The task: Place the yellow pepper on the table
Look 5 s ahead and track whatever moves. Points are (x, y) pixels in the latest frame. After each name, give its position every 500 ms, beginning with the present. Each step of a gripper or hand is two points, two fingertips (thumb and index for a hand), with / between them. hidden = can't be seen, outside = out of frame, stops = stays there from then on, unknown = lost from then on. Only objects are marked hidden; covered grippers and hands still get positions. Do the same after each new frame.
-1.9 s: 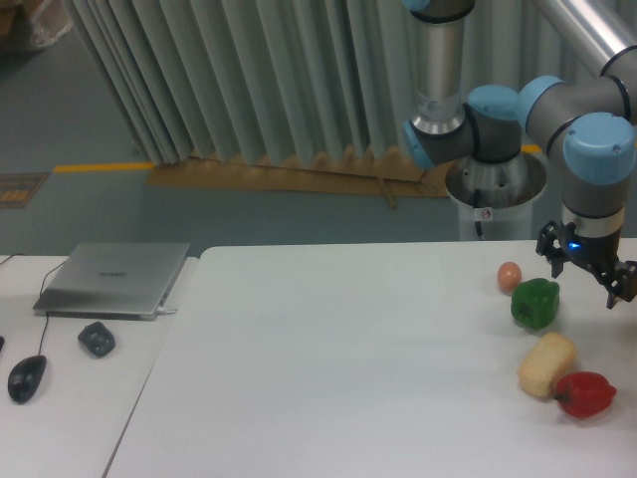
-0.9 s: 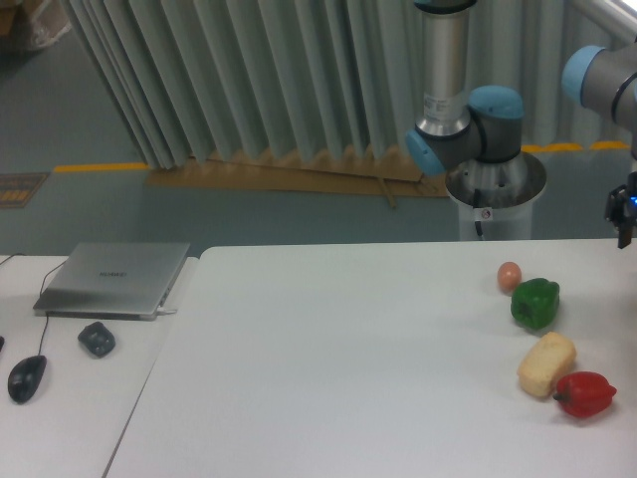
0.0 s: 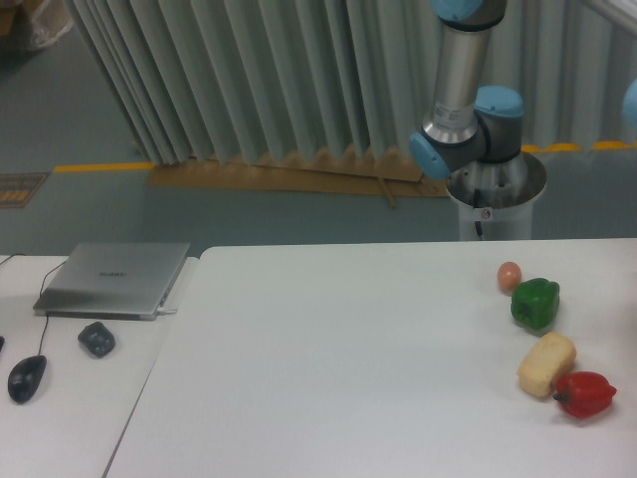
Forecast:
human hand: outside outside outside outside outside outside outside outside (1, 361)/(17, 346) (2, 367)/(18, 350) (3, 375)/(19, 356)
gripper: outside outside outside outside outside outside outside outside outside outside outside/(610, 297)

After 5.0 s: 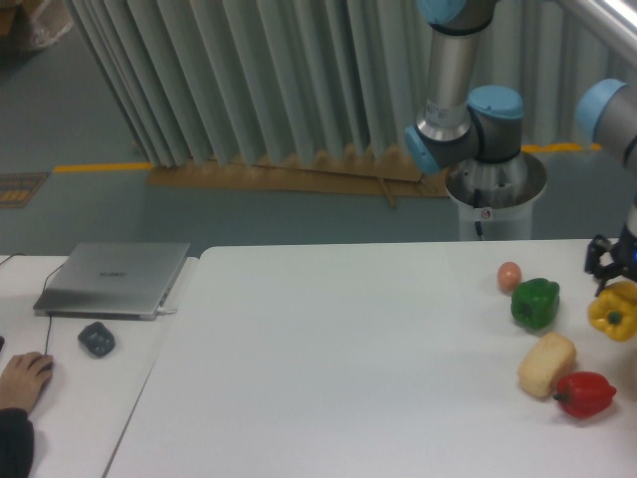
yellow bell pepper: (615, 311) (571, 337) (553, 360) (541, 383) (540, 394) (542, 396) (542, 400) (538, 407) (535, 414) stops
red bell pepper: (585, 394) (585, 394) (585, 394) (585, 394) (592, 397) (596, 398) (603, 398) (615, 399) (626, 399) stops
gripper: outside/(610, 297) (589, 333)/(557, 322) (574, 358)/(542, 350) (561, 381)/(529, 374) (563, 389)/(531, 386) (565, 391)/(533, 389) (580, 385)/(521, 380) (579, 379)/(521, 374) (618, 321)/(566, 297) (620, 294)/(585, 254) (601, 265)/(567, 226)

